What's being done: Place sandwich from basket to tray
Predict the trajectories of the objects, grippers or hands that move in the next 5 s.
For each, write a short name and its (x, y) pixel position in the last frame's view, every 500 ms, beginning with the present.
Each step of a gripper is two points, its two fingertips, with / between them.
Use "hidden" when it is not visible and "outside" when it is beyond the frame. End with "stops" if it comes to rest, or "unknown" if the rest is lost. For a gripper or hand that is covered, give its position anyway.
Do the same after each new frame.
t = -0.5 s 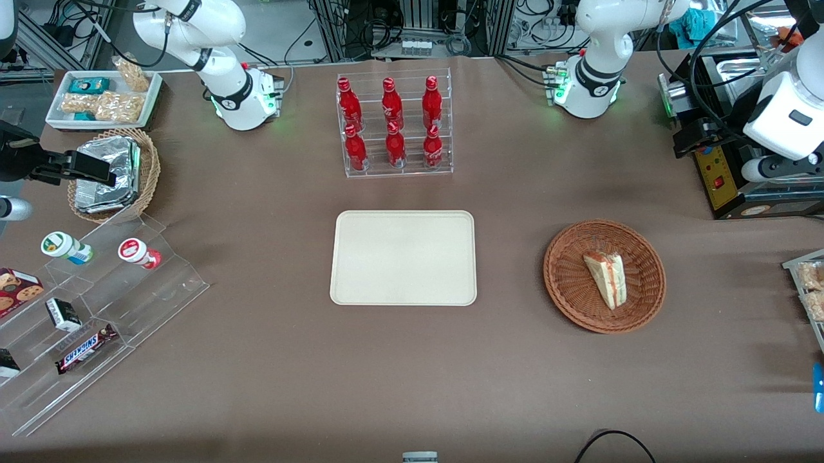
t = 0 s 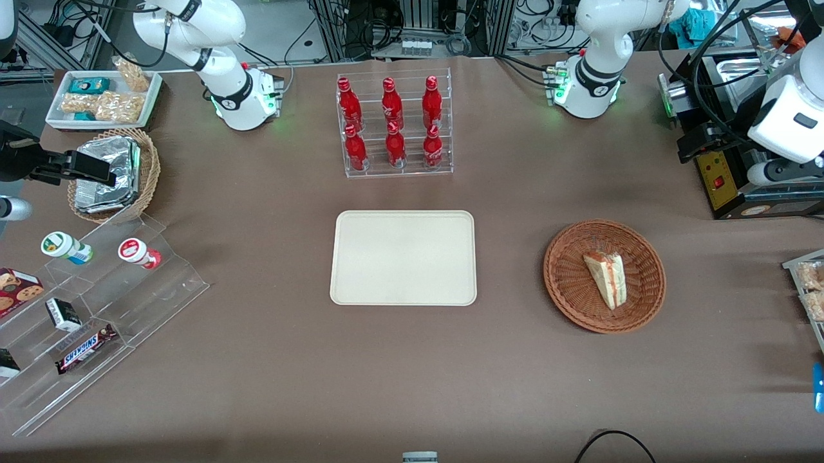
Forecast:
wedge sandwich: (606, 278) (606, 278) (606, 278) (606, 278) (606, 278) (605, 278) (609, 279) (547, 270) (464, 261) (425, 259) (409, 253)
gripper: (683, 158)/(738, 148) (674, 197)/(724, 187) (635, 255)/(674, 244) (621, 272)/(655, 258) (599, 280)/(630, 267) (599, 274)/(615, 267) (609, 275)/(616, 273) (551, 252)/(559, 250) (453, 245)/(463, 244) (415, 244)/(425, 243) (395, 240)/(418, 239)

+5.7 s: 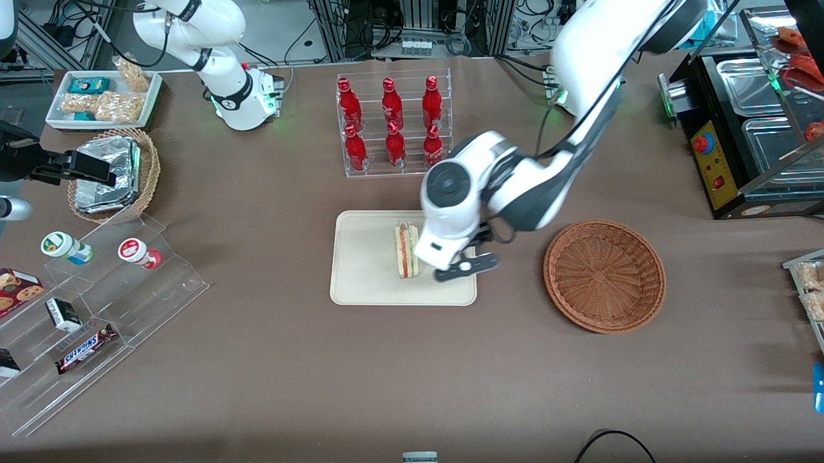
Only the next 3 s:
gripper: (440, 256)/(478, 246) (529, 236)/(572, 223) (663, 225)/(712, 214) (695, 206)/(747, 194) (662, 174)/(715, 161) (642, 162)/(695, 152) (639, 162)/(692, 157)

